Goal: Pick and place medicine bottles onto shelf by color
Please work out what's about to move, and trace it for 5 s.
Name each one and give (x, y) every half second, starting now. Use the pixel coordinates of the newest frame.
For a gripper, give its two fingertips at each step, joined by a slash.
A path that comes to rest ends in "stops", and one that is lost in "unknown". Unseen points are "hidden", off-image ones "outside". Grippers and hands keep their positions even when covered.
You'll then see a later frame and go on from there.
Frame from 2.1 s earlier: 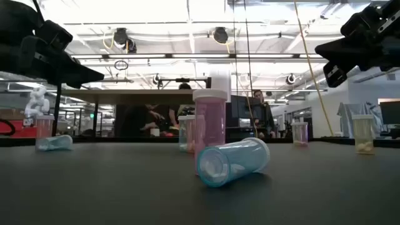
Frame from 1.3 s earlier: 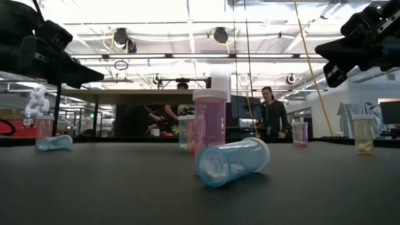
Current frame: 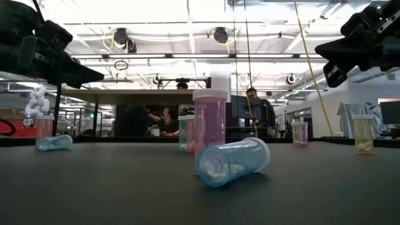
left gripper: (104, 75)/(103, 79) (105, 70)/(104, 74) (107, 45)/(106, 49) (109, 27)/(109, 32) (127, 24)/(126, 29) (141, 22)/(139, 28) (131, 28)/(127, 38) (86, 63)/(79, 69) (59, 98)/(49, 100) (52, 109)/(41, 111) (51, 108)/(40, 109)
right gripper: (315, 48)/(316, 52) (306, 32)/(306, 36) (309, 23)/(310, 26) (301, 43)/(302, 48) (292, 30)/(293, 42) (280, 16)/(281, 32) (261, 19)/(263, 32) (238, 15)/(241, 28) (232, 12)/(236, 27) (234, 17)/(238, 34) (233, 17)/(238, 34)

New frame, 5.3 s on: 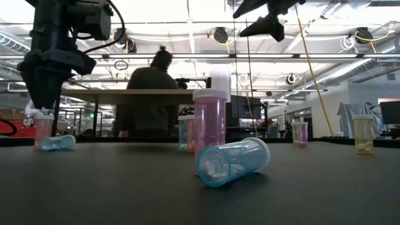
blue pill bottle: (58, 143) (58, 143) (58, 143) (59, 143) (59, 143) (59, 143) (58, 144) (58, 144) (97, 91) hidden hidden
left gripper: (50, 108)/(39, 109) (80, 112)/(64, 114) (86, 129)/(67, 131) (85, 136)/(68, 137) (83, 139)/(69, 140) (82, 144)/(69, 144) (79, 149)/(68, 147) (77, 149)/(68, 147) (112, 90)/(99, 88) outside outside
right gripper: (233, 17)/(239, 35) (228, 9)/(235, 29) (229, 7)/(234, 27) (229, 7)/(235, 27) (229, 8)/(235, 28) (229, 8)/(235, 28) (228, 7)/(234, 27) (228, 6)/(234, 26) (224, 0)/(227, 14) outside outside

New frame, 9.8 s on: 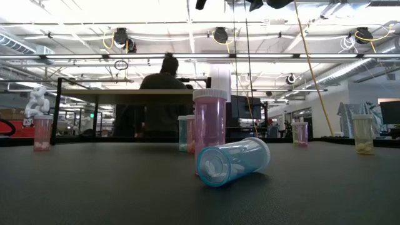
blue pill bottle: hidden hidden hidden hidden hidden hidden hidden (148, 29) (120, 75) (109, 86) (108, 89)
left gripper: outside outside outside outside outside outside outside (149, 21)/(143, 25) (124, 68)/(116, 69) (114, 80)/(106, 81) (112, 83)/(104, 83)
right gripper: outside outside outside outside outside outside outside (205, 6)/(211, 13) (215, 21)/(222, 37) (214, 28)/(222, 43) (213, 24)/(221, 39)

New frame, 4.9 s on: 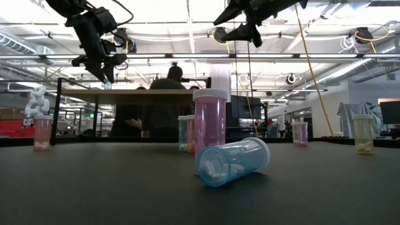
left gripper: (112, 83)/(104, 83) (112, 85)/(104, 84) (114, 86)/(103, 86) (116, 62)/(102, 63) (124, 41)/(112, 46) (101, 65)/(86, 70) (78, 89)/(59, 93) (61, 112)/(40, 116) (55, 128)/(33, 130) (54, 124)/(34, 124) (49, 121)/(34, 122)
right gripper: (213, 24)/(221, 39) (212, 23)/(220, 39) (212, 19)/(219, 36) (211, 7)/(217, 26) outside outside outside (228, 0)/(231, 9) (230, 0)/(233, 6) (233, 0)/(236, 0) (233, 0)/(236, 1)

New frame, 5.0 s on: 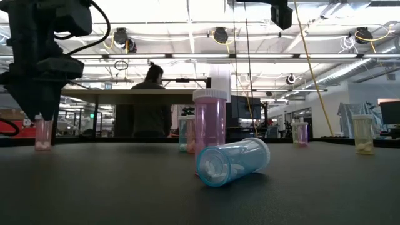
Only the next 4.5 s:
pink pill bottle: (44, 133) (44, 133) (45, 133) (45, 133) (45, 129) (55, 107) (91, 92) (127, 78) (129, 89) (130, 89)
left gripper: (49, 121)/(34, 122) (49, 121)/(35, 121) (51, 121)/(36, 121) (51, 121)/(36, 121) (51, 117)/(38, 116) (61, 95)/(48, 93) (96, 83)/(86, 82) (131, 71)/(124, 70) (134, 83)/(125, 82) (134, 83)/(126, 82)
right gripper: (233, 0)/(236, 1) (233, 0)/(236, 1) (233, 0)/(236, 1) (234, 0)/(237, 0) (234, 0)/(237, 0) outside outside (239, 0)/(241, 7) (241, 13)/(241, 21) (241, 16)/(242, 23)

